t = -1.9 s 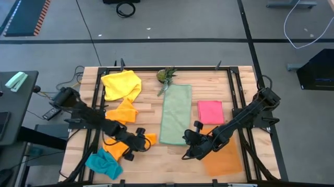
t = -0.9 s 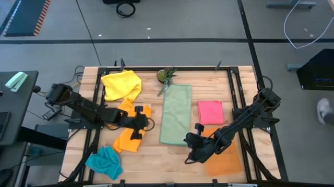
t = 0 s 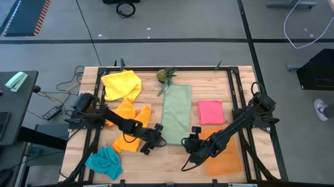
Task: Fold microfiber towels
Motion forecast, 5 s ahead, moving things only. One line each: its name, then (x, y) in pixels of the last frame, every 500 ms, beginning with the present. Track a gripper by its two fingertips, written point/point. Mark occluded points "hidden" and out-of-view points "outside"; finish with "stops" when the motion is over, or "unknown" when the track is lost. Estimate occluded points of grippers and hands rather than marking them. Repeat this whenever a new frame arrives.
light green towel: (176, 114) (176, 114) (176, 114) (176, 114) (176, 114) (175, 116) (173, 122) (169, 127) (164, 133) (165, 131) (165, 130)
robot's left gripper: (164, 140)/(161, 145) (160, 140)/(158, 143) (158, 142)/(157, 145) (158, 142)/(156, 145) (158, 142)/(156, 145) (157, 142)/(157, 144) (155, 143)/(155, 143) (144, 160)/(144, 160) (151, 129)/(151, 129) (158, 118)/(158, 119) (158, 117)/(157, 117)
robot's right gripper: (185, 145)/(185, 139) (184, 148)/(184, 142) (181, 148)/(181, 142) (184, 151)/(184, 145) (185, 150)/(185, 144) (186, 146)/(186, 145) (182, 150)/(182, 149) (176, 169)/(176, 169) (177, 134)/(177, 134) (183, 125)/(183, 125) (182, 122)/(183, 121)

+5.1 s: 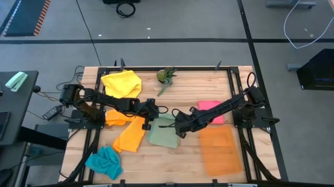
light green towel: (165, 130) (165, 129) (165, 129) (165, 128) (166, 128) (167, 128) (168, 129) (167, 129) (167, 127) (169, 124) (169, 123)
robot's left gripper: (158, 117)/(157, 118) (157, 110)/(157, 115) (157, 119)/(157, 120) (159, 117)/(159, 117) (159, 113)/(159, 113) (159, 118)/(159, 118) (161, 116)/(161, 116) (160, 122)/(159, 122) (155, 133)/(155, 133) (154, 134)/(154, 135) (160, 125)/(160, 125)
robot's right gripper: (182, 122)/(183, 121) (183, 120)/(186, 116) (174, 124)/(174, 123) (180, 120)/(180, 120) (176, 121)/(176, 121) (171, 136)/(171, 136) (172, 136)/(172, 136) (175, 136)/(175, 136) (177, 128)/(177, 128) (177, 121)/(177, 121) (178, 134)/(178, 134)

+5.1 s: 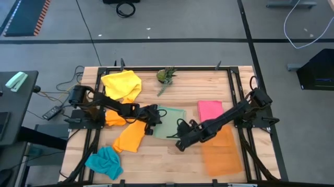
light green towel: (170, 123) (170, 123) (170, 124) (170, 124) (170, 124) (170, 124) (170, 124) (172, 124) (175, 124) (178, 123) (187, 118)
robot's left gripper: (161, 123)/(161, 123) (161, 121)/(161, 122) (161, 135)/(160, 136) (160, 135)/(160, 135) (160, 131)/(160, 131) (154, 120)/(154, 124) (152, 115)/(151, 119) (151, 117)/(151, 121) stops
robot's right gripper: (178, 135)/(178, 135) (180, 138)/(180, 138) (183, 123)/(183, 123) (186, 115)/(186, 115) (187, 115)/(187, 115) (185, 122)/(188, 120) (181, 122)/(189, 119) (179, 119)/(187, 118) (183, 118)/(183, 118) (189, 116)/(190, 116) (197, 110)/(197, 110)

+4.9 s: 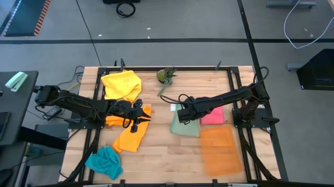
light green towel: (185, 119) (192, 114) (200, 111) (204, 109) (208, 108) (211, 108) (212, 108) stops
robot's right gripper: (195, 111)/(195, 111) (200, 105)/(200, 105) (205, 101)/(205, 101) (208, 96)/(209, 96) (215, 97)/(215, 97) (218, 100)/(219, 99) (217, 98)/(222, 94) (200, 114)/(205, 109) (201, 120)/(204, 114) (200, 120)/(203, 114) (205, 115)/(205, 115)

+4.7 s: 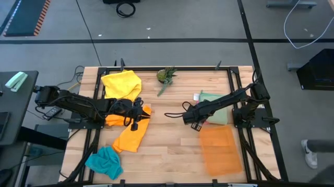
light green towel: (213, 109) (214, 109) (215, 110) (216, 112) (216, 113) (216, 113) (216, 113) (215, 110) (215, 106) (215, 104) (216, 102)
robot's right gripper: (201, 117)/(202, 115) (209, 114)/(209, 114) (214, 117)/(214, 116) (213, 121)/(213, 121) (209, 123)/(209, 122) (208, 126)/(209, 124) (208, 117)/(210, 114) (205, 116)/(205, 116) (204, 98)/(204, 98) (201, 107)/(201, 107) (206, 112)/(206, 112)

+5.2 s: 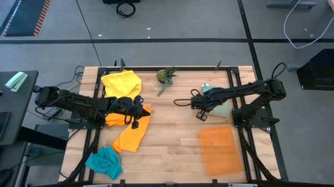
bright orange towel: (134, 130) (134, 130) (134, 130) (134, 130) (134, 130) (134, 130) (141, 127) (157, 120) (161, 123) (159, 123) (158, 123)
robot's left gripper: (150, 114)/(150, 115) (150, 115)/(150, 116) (149, 115)/(149, 116) (139, 106)/(140, 108) (137, 96)/(138, 101) (148, 108)/(148, 113) (152, 119)/(152, 119) (160, 113)/(160, 113) (160, 135)/(160, 135) (152, 124)/(152, 124) (148, 133)/(148, 134)
robot's right gripper: (205, 107)/(205, 107) (206, 110)/(206, 110) (217, 101)/(217, 101) (209, 94)/(209, 94) (188, 107)/(189, 106) (185, 116)/(185, 115) (187, 119)/(187, 118) (190, 113)/(191, 112) (180, 131)/(180, 128) (173, 136)/(173, 129) (174, 123)/(175, 117)

